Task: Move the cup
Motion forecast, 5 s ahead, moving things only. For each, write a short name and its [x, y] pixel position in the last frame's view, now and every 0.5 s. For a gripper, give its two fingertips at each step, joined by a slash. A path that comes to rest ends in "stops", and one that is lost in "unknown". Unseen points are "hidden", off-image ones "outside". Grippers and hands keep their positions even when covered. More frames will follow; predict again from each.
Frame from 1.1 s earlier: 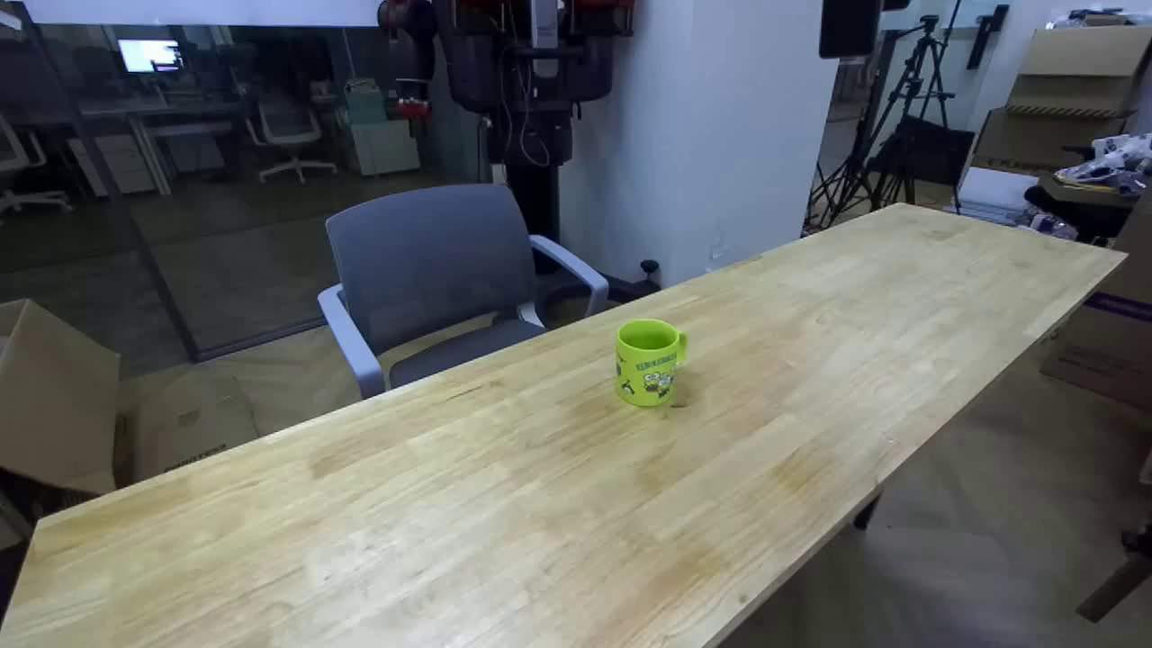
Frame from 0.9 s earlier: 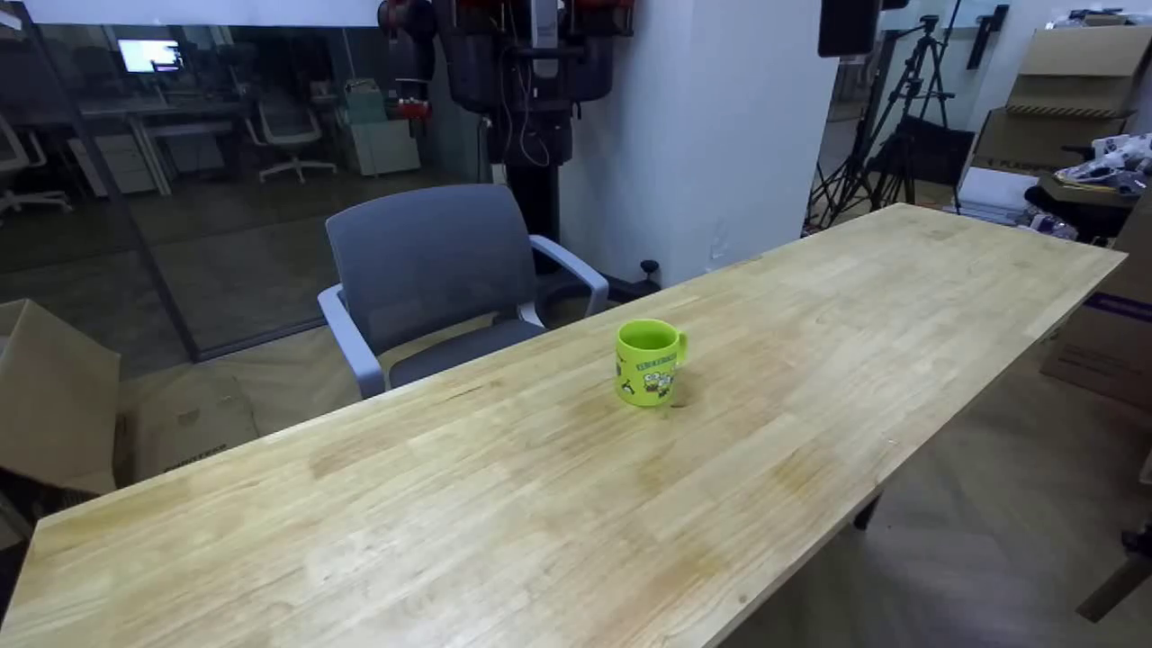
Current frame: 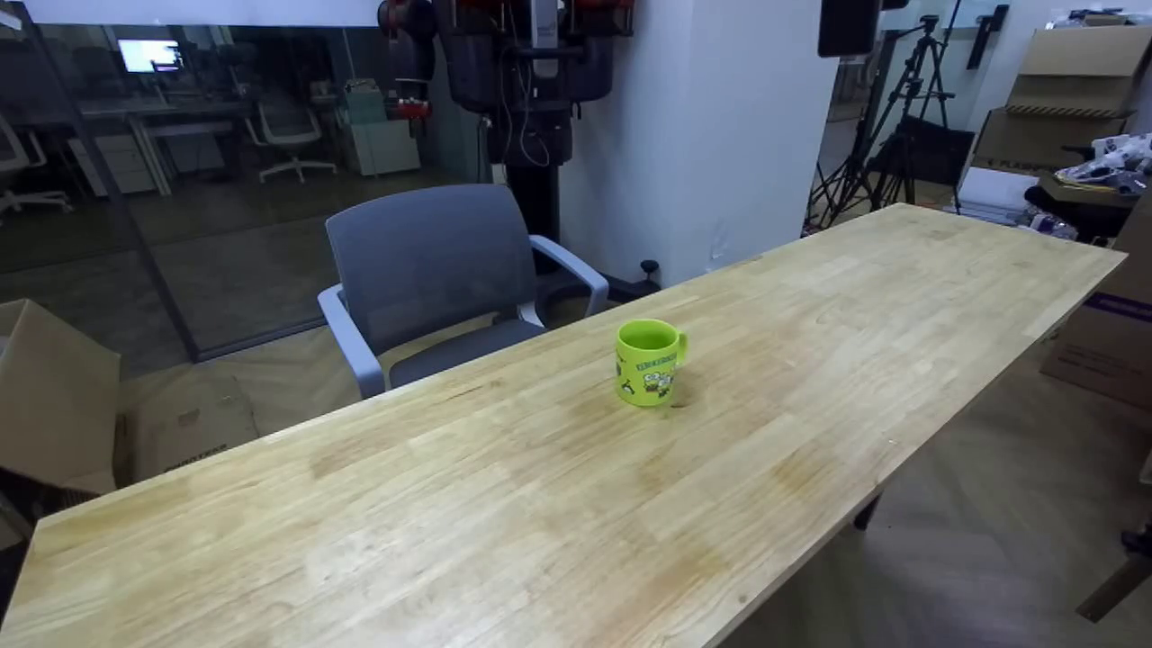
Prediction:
black robot gripper: [846, 54]/[893, 7] [800, 59]/[852, 17] [643, 140]/[695, 108] [645, 197]/[685, 164] [646, 230]/[686, 199] [652, 283]/[690, 254] [655, 303]/[690, 274] [658, 319]/[690, 290] [658, 339]/[686, 309] [651, 340]/[672, 319] [650, 340]/[659, 329]

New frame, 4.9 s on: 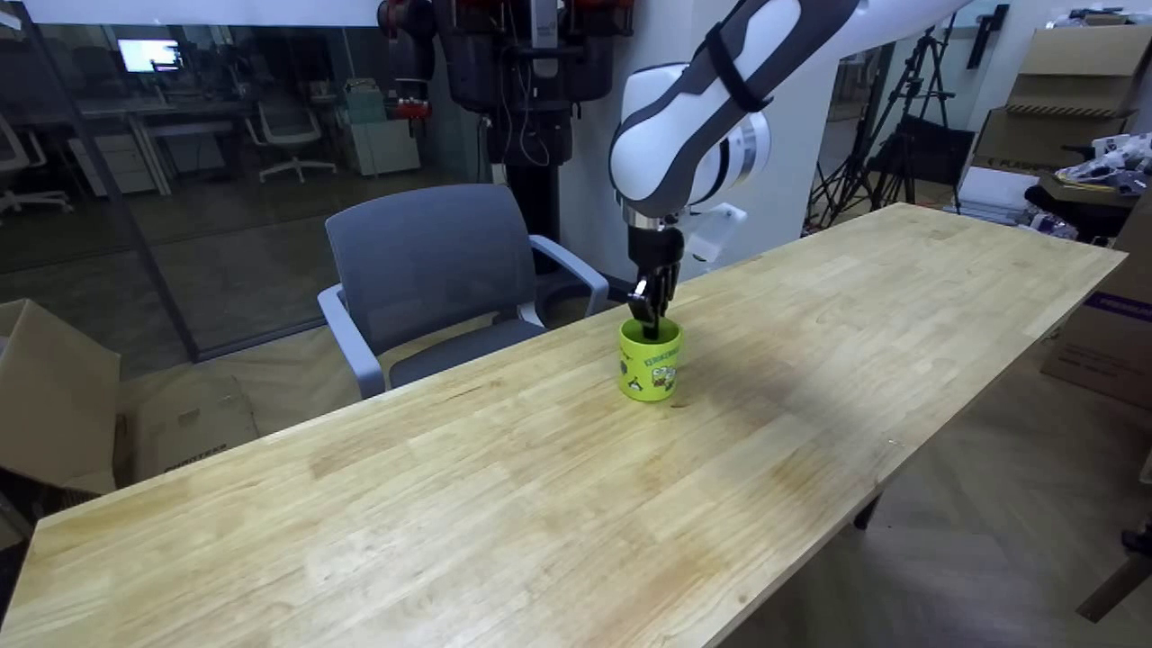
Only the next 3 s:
green mug: [650, 358] [646, 358] [643, 358] [656, 369] [697, 400] [735, 419] [738, 419]
black robot gripper: [650, 340]/[659, 329] [650, 339]/[658, 329] [650, 338]/[657, 329] [663, 348]/[670, 338] [702, 376]/[709, 365] [743, 394]/[749, 380] [756, 391]/[774, 364]

